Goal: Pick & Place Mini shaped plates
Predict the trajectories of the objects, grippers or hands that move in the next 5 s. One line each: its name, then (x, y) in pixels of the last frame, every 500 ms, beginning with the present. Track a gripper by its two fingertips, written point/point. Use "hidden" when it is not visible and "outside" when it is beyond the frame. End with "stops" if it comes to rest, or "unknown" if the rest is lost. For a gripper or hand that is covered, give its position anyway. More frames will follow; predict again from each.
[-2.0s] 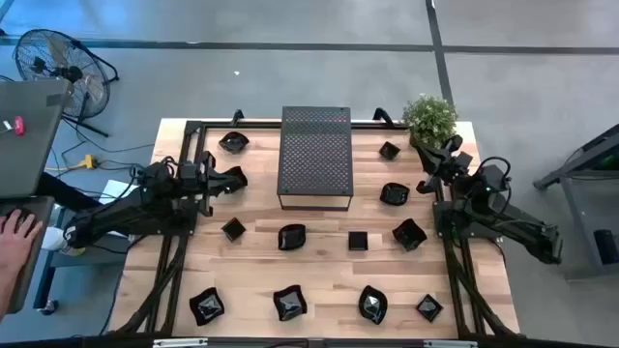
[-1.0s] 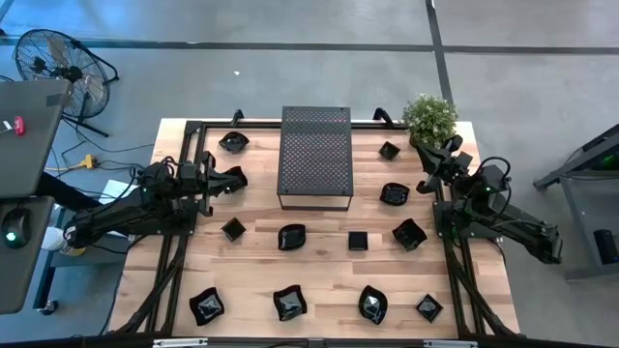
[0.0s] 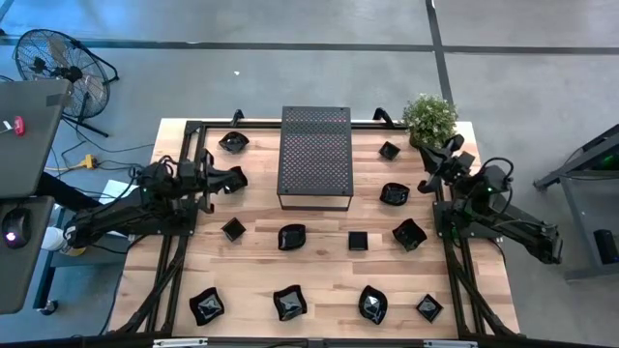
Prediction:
small square black dish: (358, 241) (358, 241) (358, 241) (358, 241) (358, 241) (358, 241) (359, 242) (357, 243) (342, 197) (332, 113) (319, 136)
robot's right gripper: (419, 143)/(419, 143) (450, 134)/(450, 134) (389, 149)/(389, 149) (383, 217)/(383, 217) (377, 248)/(380, 246) (364, 245)/(369, 244) (364, 245)/(365, 244) (364, 244)/(364, 244) (351, 194)/(351, 194) (334, 112)/(334, 112) (326, 140)/(326, 140)

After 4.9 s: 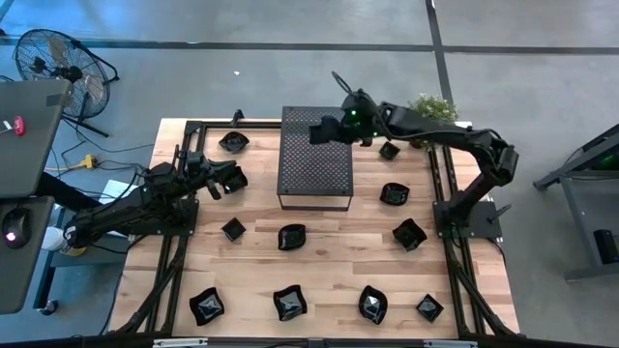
wavy square black dish: (232, 180) (232, 180) (232, 180) (232, 180) (232, 180) (232, 180) (232, 180) (232, 180) (233, 180) (236, 175) (255, 166)
robot's left gripper: (236, 162)/(236, 162) (236, 162)/(236, 162) (236, 162)/(236, 162) (236, 162)/(236, 162) (236, 163)/(236, 163) (243, 170)/(243, 170) (241, 180)/(241, 180) (232, 164)/(234, 165) (230, 169)/(234, 173) (232, 169)/(232, 169) (239, 150)/(239, 150)
robot's right gripper: (327, 137)/(327, 137) (326, 148)/(326, 148) (326, 149)/(326, 149) (325, 147)/(325, 147) (324, 146)/(327, 147) (339, 149)/(339, 149) (346, 162)/(346, 161) (354, 159)/(354, 158) (353, 159)/(354, 159) (354, 159)/(354, 158) (366, 161)/(366, 161)

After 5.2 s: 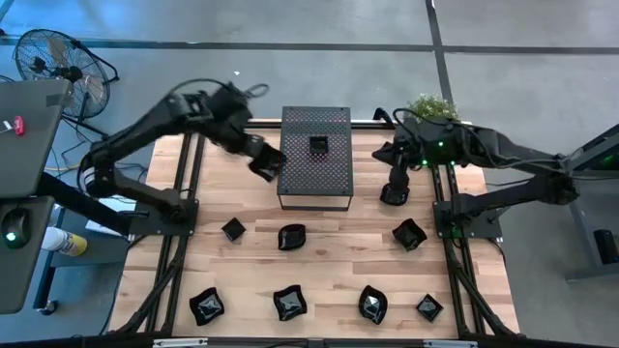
wavy square black dish: (267, 162) (303, 174) (313, 174) (315, 172) (317, 173) (318, 171) stops
robot's left gripper: (262, 154)/(262, 154) (299, 166)/(299, 166) (303, 163)/(303, 163) (304, 163)/(304, 163) (307, 166)/(307, 166) (306, 163)/(306, 163) (307, 163)/(307, 163) (309, 164)/(310, 164) (307, 164)/(309, 164) (306, 162)/(307, 162) (311, 149)/(311, 149)

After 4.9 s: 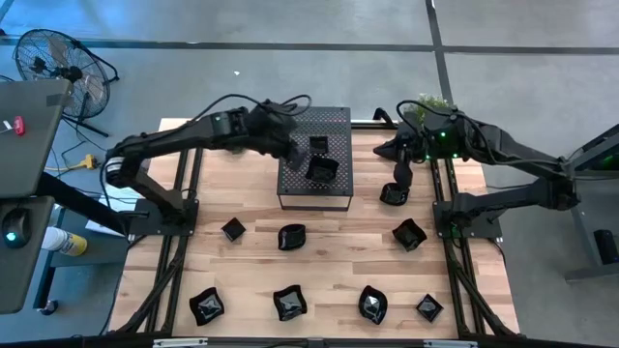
leaf-shaped black dish: (395, 194) (395, 194) (395, 194) (395, 194) (391, 193) (385, 175) (367, 153) (346, 131) (325, 110) (317, 116) (316, 119)
robot's left gripper: (306, 150)/(306, 150) (303, 157)/(303, 157) (263, 145)/(263, 145) (254, 143)/(254, 143) (252, 138)/(252, 138) stops
robot's right gripper: (372, 151)/(372, 151) (368, 157)/(368, 157) (389, 172)/(390, 172) (395, 199)/(401, 202) (396, 200)/(398, 202) (392, 185)/(392, 185) (387, 126)/(387, 126) (348, 101)/(348, 101) (329, 112)/(329, 112) (325, 126)/(325, 126) (323, 125)/(326, 129)

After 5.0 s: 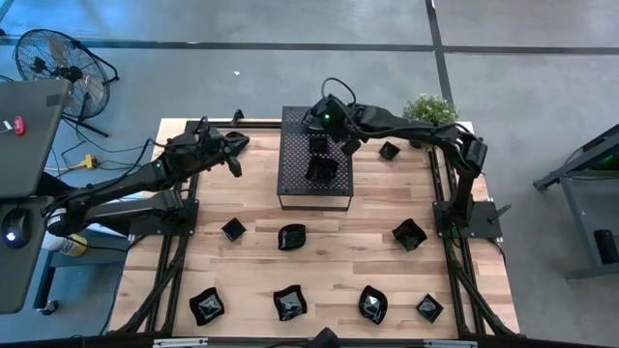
robot's left gripper: (249, 138)/(249, 138) (244, 137)/(244, 137) (255, 170)/(255, 170) (237, 215)/(237, 215) (228, 241)/(229, 247) (209, 290)/(209, 297) (206, 296)/(208, 302) (209, 294)/(209, 294) (205, 270)/(206, 272) (206, 292)/(208, 300) (206, 300)/(206, 301)
robot's right gripper: (323, 125)/(326, 129) (331, 109)/(336, 109) (343, 129)/(344, 128) (360, 134)/(361, 134) (364, 129)/(364, 128) stops

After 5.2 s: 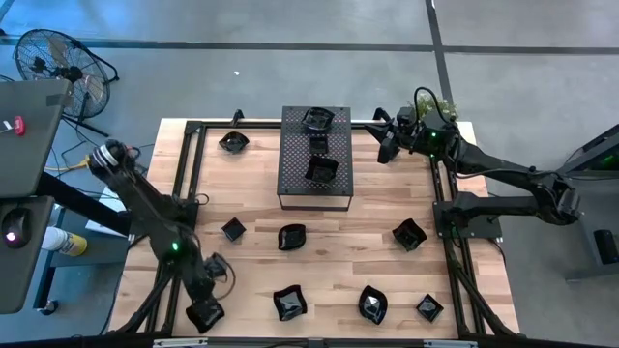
wavy square black dish: (205, 313) (251, 249) (297, 184) (321, 160) (321, 166) stops
robot's left gripper: (206, 295)/(206, 296) (250, 209)/(250, 209) (295, 157)/(295, 157) (312, 152)/(312, 152) (309, 154)/(310, 154) (309, 153)/(311, 154) (309, 134)/(309, 134) (285, 152)/(285, 152) (279, 157)/(279, 157) (278, 159)/(278, 159) (277, 162)/(277, 162)
robot's right gripper: (364, 125)/(364, 125) (363, 126)/(364, 126) (363, 126)/(364, 126) (363, 128)/(363, 127) (362, 129)/(362, 128) (362, 129)/(362, 128) (368, 146)/(368, 146) (384, 225)/(384, 224) (425, 302)/(421, 297) (421, 307)/(416, 301) (422, 305)/(421, 303)

